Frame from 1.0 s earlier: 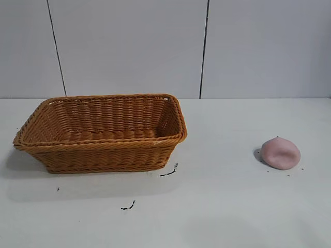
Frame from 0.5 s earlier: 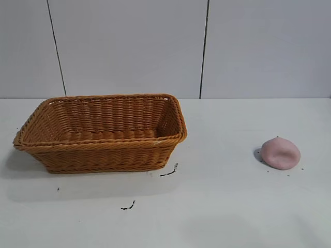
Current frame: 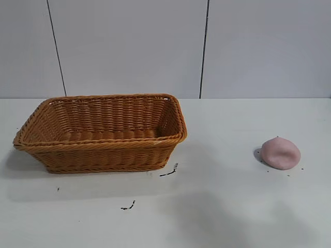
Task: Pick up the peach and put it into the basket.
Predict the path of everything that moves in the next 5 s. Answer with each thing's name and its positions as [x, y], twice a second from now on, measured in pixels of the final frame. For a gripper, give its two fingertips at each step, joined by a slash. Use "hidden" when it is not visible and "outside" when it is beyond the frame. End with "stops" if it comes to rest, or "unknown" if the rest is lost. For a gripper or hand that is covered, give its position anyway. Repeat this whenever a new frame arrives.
pink peach: [280, 153] [280, 153] [280, 153] [280, 153] [281, 153] [284, 147] [279, 99] [213, 52] [144, 95] [127, 129] [125, 133]
black robot gripper: outside [303, 95]/[330, 96] [274, 108]/[327, 108] [257, 137]/[304, 134] [255, 160]/[298, 154] [273, 154]/[294, 143] [270, 106]/[287, 95] [205, 58]/[222, 48] [138, 102]/[152, 91] [112, 123]/[148, 110] [142, 85]/[182, 78]

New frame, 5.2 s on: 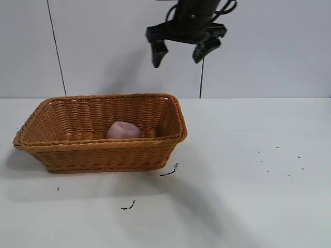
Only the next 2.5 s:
black robot gripper: [156, 68]/[197, 63] [225, 71]/[266, 69] [257, 71]/[304, 69] [278, 61]/[330, 59] outside outside

